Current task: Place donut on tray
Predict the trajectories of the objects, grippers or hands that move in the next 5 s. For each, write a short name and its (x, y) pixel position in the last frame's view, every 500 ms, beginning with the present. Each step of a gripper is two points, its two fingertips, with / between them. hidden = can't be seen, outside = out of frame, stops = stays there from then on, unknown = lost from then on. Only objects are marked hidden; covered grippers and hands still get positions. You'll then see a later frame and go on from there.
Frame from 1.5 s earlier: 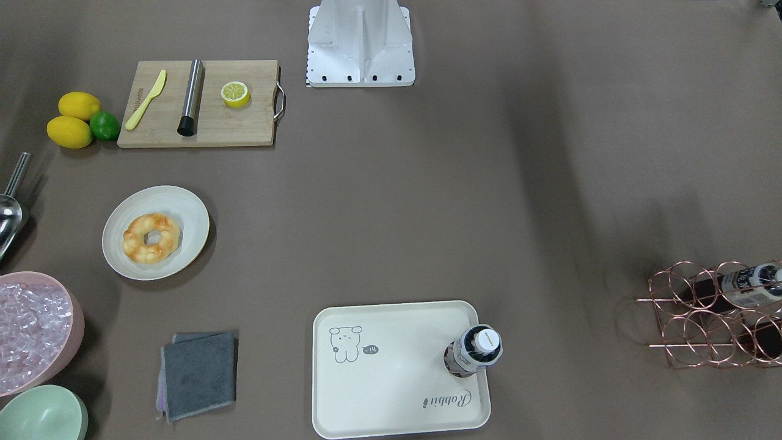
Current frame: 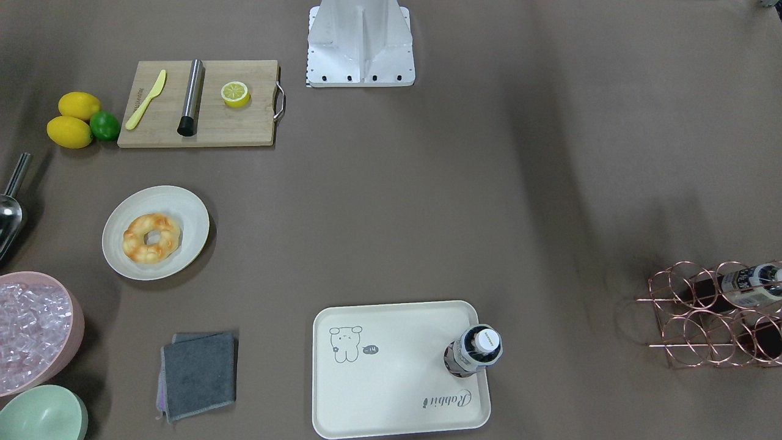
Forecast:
white round plate: (155, 232) (155, 232) (155, 232) (155, 232) (155, 232) (164, 230) (173, 228) (218, 248) (282, 279) (346, 311) (366, 337)
golden glazed donut: (152, 238) (152, 238) (152, 238) (152, 238) (152, 238) (161, 236) (170, 234) (215, 254) (278, 285) (341, 315) (360, 341)
black robot gripper: outside outside (87, 192)/(84, 199) (101, 196)/(99, 204) (124, 203)/(121, 213) (129, 208)/(127, 216) (135, 213)/(132, 220) (179, 231)/(176, 237) (243, 256)/(240, 261) (307, 280)/(303, 285) (336, 302)/(331, 307)

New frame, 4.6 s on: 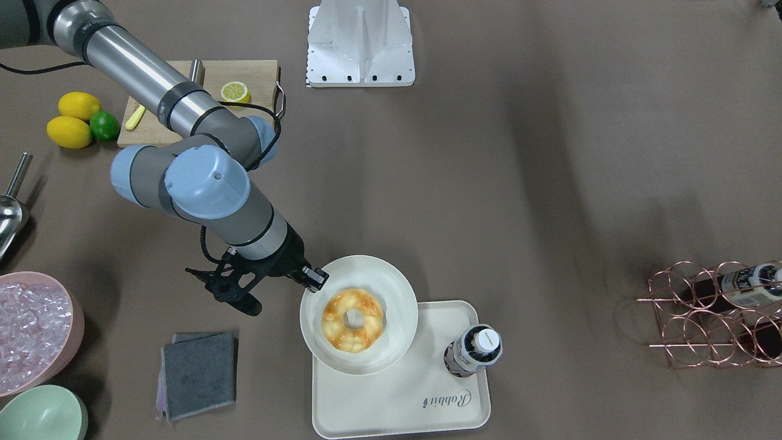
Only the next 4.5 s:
white round plate: (358, 315) (369, 344) (379, 369) stops
golden glazed donut: (352, 320) (362, 348) (372, 372) stops
black robot gripper: (323, 284)/(318, 290) (340, 308)/(335, 313) (353, 327)/(349, 332) (339, 311)/(334, 318) (329, 301)/(324, 308) outside outside outside outside outside

